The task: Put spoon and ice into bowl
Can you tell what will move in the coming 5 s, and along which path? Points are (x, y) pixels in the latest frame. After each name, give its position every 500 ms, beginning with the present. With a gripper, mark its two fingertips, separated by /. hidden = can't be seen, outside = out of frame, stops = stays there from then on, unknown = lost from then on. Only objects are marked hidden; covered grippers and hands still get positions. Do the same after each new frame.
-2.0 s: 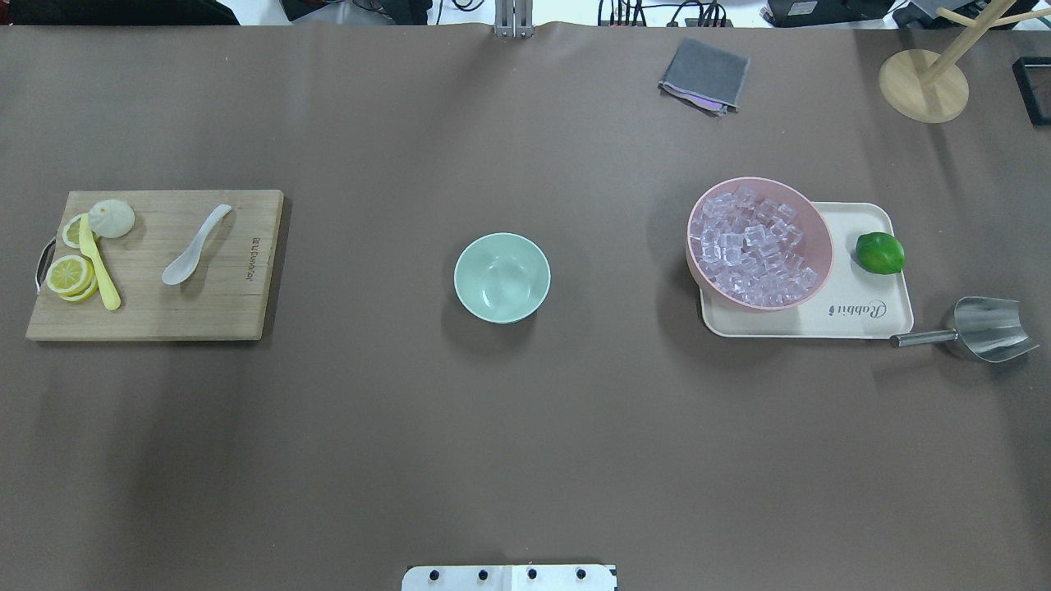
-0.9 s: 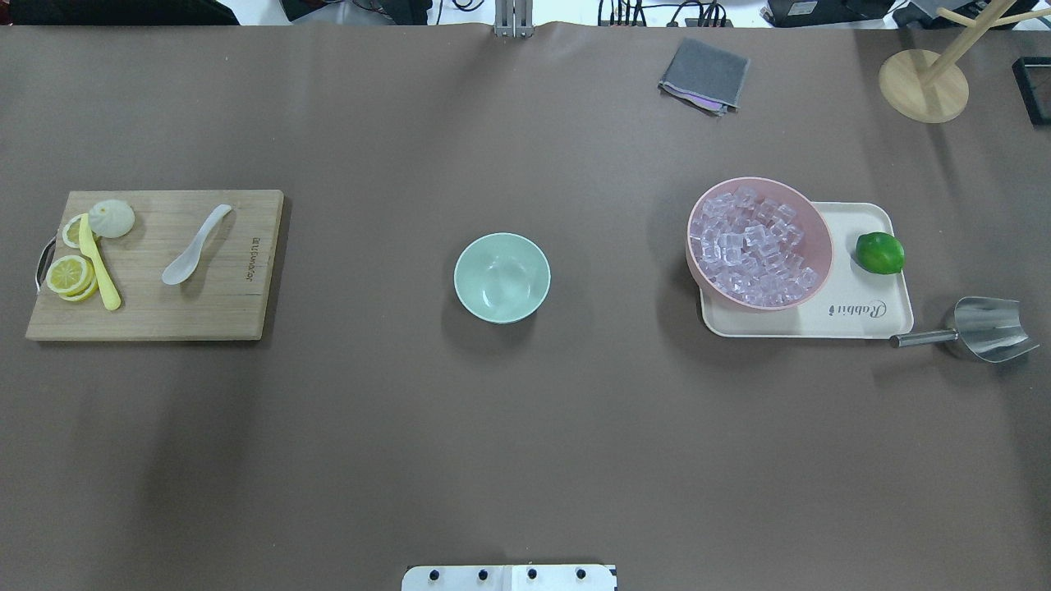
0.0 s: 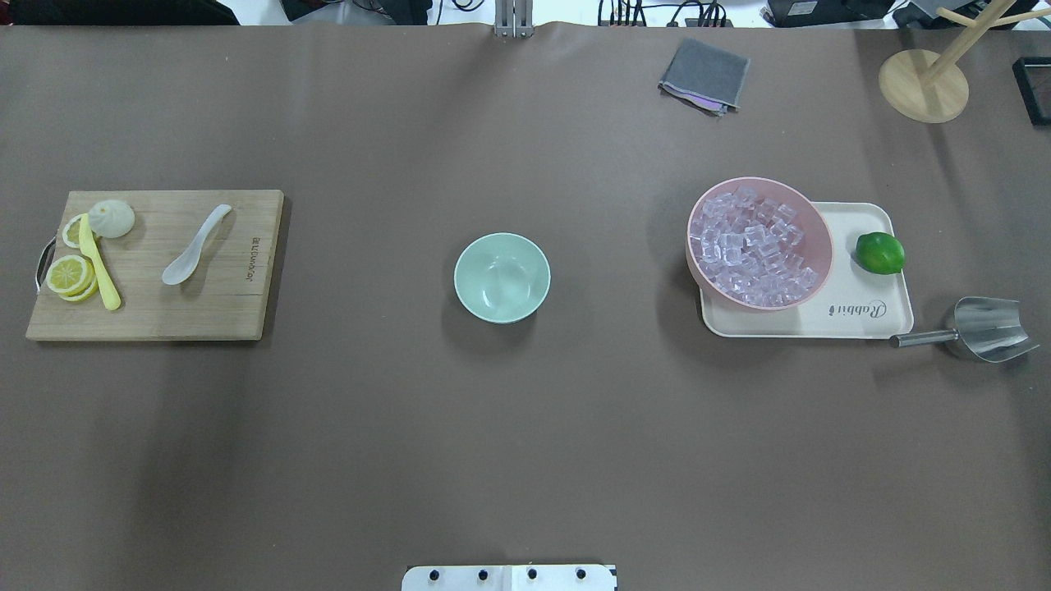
white ceramic spoon: (195, 246) (195, 246) (195, 246) (195, 246) (195, 246) (205, 243) (220, 237) (234, 231) (344, 243) (498, 277) (507, 280)
robot's left gripper: outside outside (29, 225)/(77, 236) (132, 225)/(172, 238) (178, 225)/(215, 239) (191, 232)/(221, 244) (198, 236)/(217, 243) (227, 229)/(235, 232) (370, 230)/(379, 232) (500, 264)/(510, 264) (514, 268)/(525, 269)
robot's right gripper: outside outside (1047, 249)/outside (941, 228)/(989, 234) (886, 228)/(935, 235) (879, 230)/(929, 236) (875, 232)/(925, 238) (873, 232)/(923, 237) (836, 223)/(888, 229) (784, 226)/(837, 234) (778, 228)/(831, 236)

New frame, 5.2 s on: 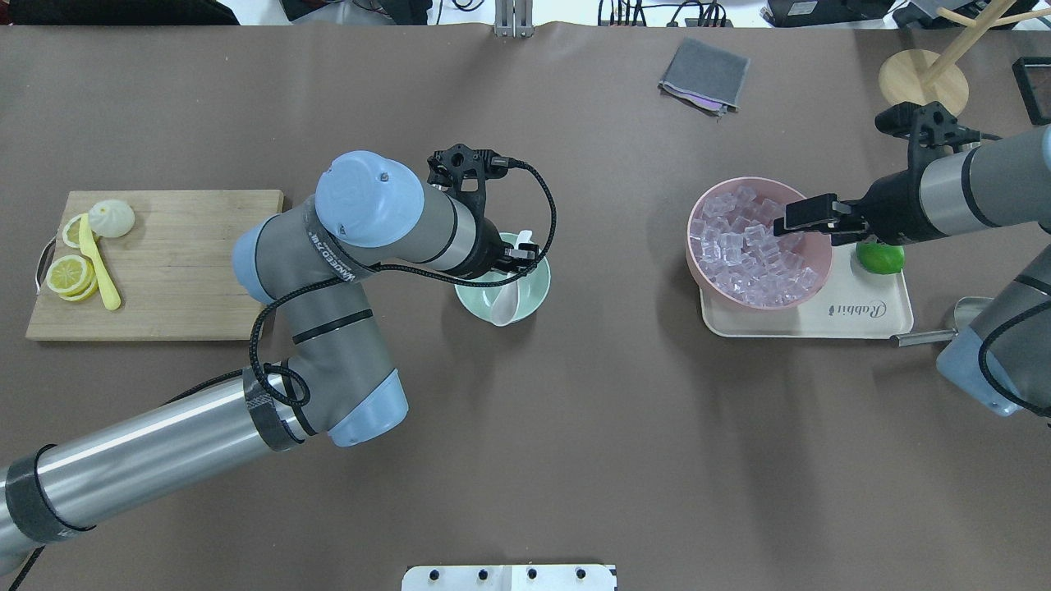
clear ice cube: (757, 238) (757, 238) (757, 238) (757, 238) (757, 238) (757, 241) (758, 240) (761, 236) (765, 230) (703, 228) (592, 233)
robot's left gripper: (514, 267)/(525, 268) (493, 248)/(548, 251) (488, 238)/(547, 241) (484, 235)/(543, 238) (481, 235)/(540, 238) (477, 237)/(536, 239) (474, 235)/(532, 238) (472, 232)/(530, 234) (472, 232)/(530, 234) (431, 211)/(488, 216) (268, 169)/(319, 181)
robot's right gripper: (776, 230)/(829, 238) (761, 239)/(811, 246) (740, 232)/(788, 241) (743, 233)/(786, 243) (750, 237)/(792, 246) (751, 238)/(788, 247) (756, 238)/(771, 242) (758, 232)/(770, 236) (765, 221)/(777, 225) (728, 211)/(741, 217) (591, 222)/(605, 229)

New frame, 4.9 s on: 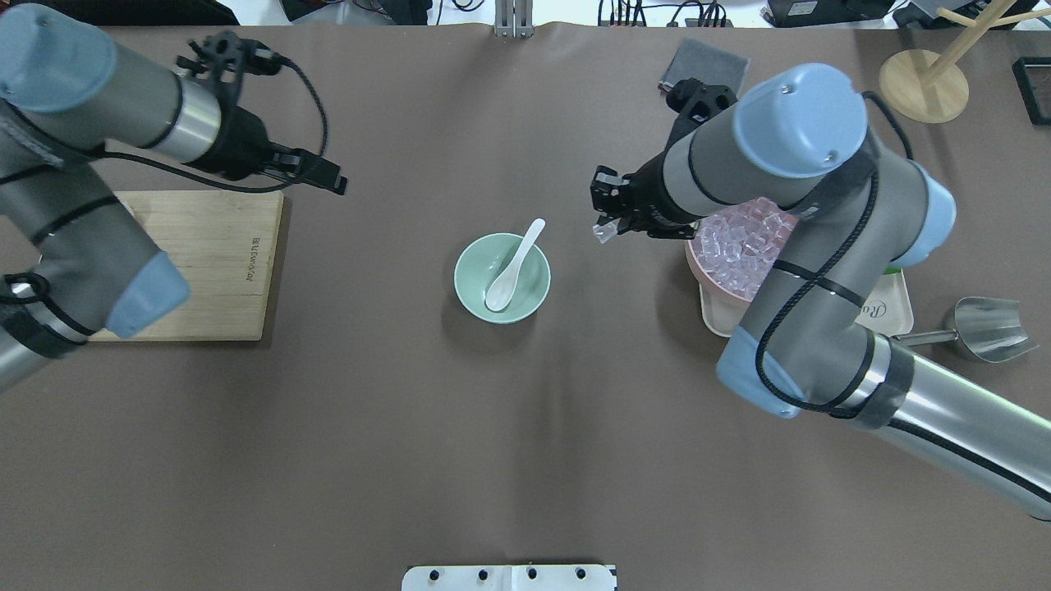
clear ice cube: (604, 231) (512, 258) (491, 310) stops
robot's left gripper: (291, 174)/(343, 186) (191, 153)/(239, 168) (183, 149)/(231, 164) (71, 130)/(123, 141) outside outside outside outside outside outside outside
robot's right gripper: (605, 219)/(620, 226) (512, 235)/(528, 243) (501, 237)/(551, 261) (662, 198)/(723, 219) (886, 182)/(950, 185) outside outside outside outside stops

